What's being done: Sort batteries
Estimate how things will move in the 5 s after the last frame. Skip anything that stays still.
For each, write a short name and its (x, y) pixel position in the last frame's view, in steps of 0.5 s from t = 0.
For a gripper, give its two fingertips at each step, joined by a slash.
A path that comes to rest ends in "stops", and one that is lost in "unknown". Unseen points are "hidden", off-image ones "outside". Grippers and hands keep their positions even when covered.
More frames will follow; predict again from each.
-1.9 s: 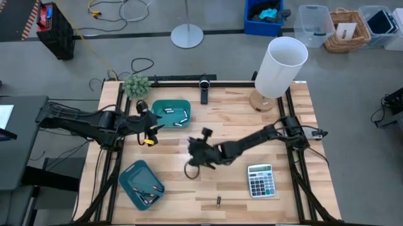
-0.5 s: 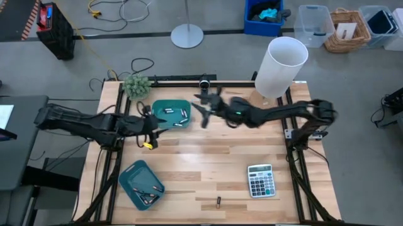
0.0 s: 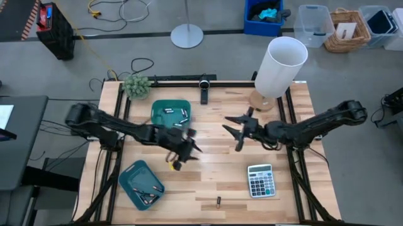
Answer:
robot's left gripper: (201, 151)/(198, 158) (212, 179)/(206, 183) (218, 192)/(208, 196) (221, 196)/(211, 199) (222, 197)/(212, 200) (223, 201)/(213, 202) (222, 201)/(212, 202) (221, 201)/(212, 202) (220, 199)/(211, 200) (220, 197)/(212, 198) (223, 195)/(214, 196)
robot's right gripper: (222, 124)/(225, 116) (233, 134)/(235, 126) stops

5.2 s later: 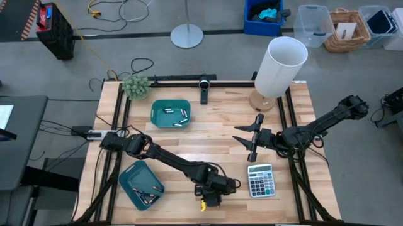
robot's left gripper: (225, 195)/(215, 195) (229, 195)/(218, 196) (228, 199)/(218, 198) (231, 202)/(221, 201) (233, 202)/(224, 201) (234, 203)/(225, 202) (229, 194)/(219, 199) (204, 167)/(200, 174) (185, 160)/(183, 167) stops
robot's right gripper: (233, 136)/(235, 127) (233, 136)/(235, 127) (233, 136)/(235, 127) (233, 136)/(235, 127) (233, 136)/(235, 127) (233, 136)/(235, 128) (233, 139)/(235, 130) (231, 141)/(233, 133) (216, 165)/(216, 156) (217, 198)/(214, 188) (223, 204)/(217, 196)

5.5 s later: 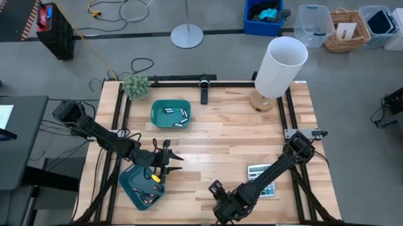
copper and black battery: hidden hidden hidden hidden hidden hidden (158, 186) (144, 192) (146, 191) (150, 189) (152, 188)
robot's left gripper: (184, 161)/(183, 168) (184, 161)/(183, 168) (183, 160)/(183, 168) (183, 159)/(183, 167) (183, 151)/(184, 159) (173, 141)/(175, 148) (163, 135)/(165, 143) (162, 135)/(163, 143) (162, 135)/(163, 143) (155, 134)/(156, 138) (161, 138)/(161, 138)
robot's right gripper: (222, 206)/(215, 198) (221, 207)/(215, 200) (219, 205)/(215, 201) (216, 203)/(214, 201) (206, 193)/(205, 191) (189, 186)/(188, 184) (162, 186)/(161, 184) (145, 194)/(144, 191) (145, 193)/(141, 182) (160, 158)/(160, 157) (213, 128)/(213, 128)

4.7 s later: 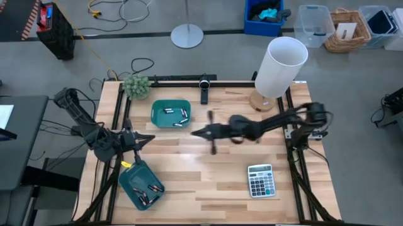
robot's left gripper: (155, 136)/(155, 136) (164, 136)/(164, 136) (159, 128)/(159, 128) (157, 127)/(157, 127) stops
robot's right gripper: (189, 137)/(189, 137) (226, 123)/(226, 123) (242, 125)/(242, 125) (248, 126)/(248, 126) (252, 124)/(252, 124) stops

